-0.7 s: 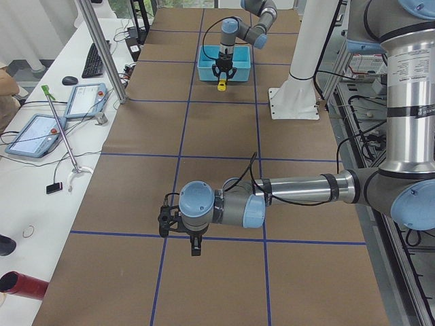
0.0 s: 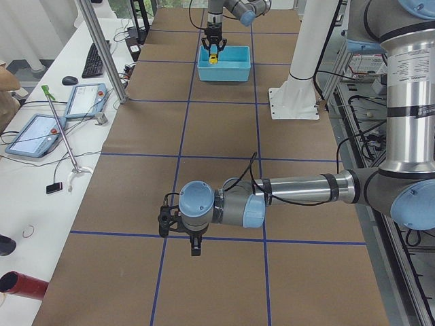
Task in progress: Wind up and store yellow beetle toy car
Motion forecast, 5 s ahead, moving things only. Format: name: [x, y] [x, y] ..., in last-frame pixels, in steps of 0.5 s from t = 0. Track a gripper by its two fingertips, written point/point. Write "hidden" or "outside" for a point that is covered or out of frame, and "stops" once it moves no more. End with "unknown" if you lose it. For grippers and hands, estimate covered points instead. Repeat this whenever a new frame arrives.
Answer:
yellow beetle toy car: [213, 58] [217, 60] [221, 62] [224, 64] stops
robot's right gripper: [218, 59]/[211, 59] [226, 52]/[220, 51] [225, 62]/[218, 62] [228, 65]/[222, 65] [232, 63]/[219, 63] [225, 46]/[212, 43] [211, 16]/[204, 10] [217, 5]/outside [221, 2]/outside [221, 4]/outside [219, 6]/[219, 1]

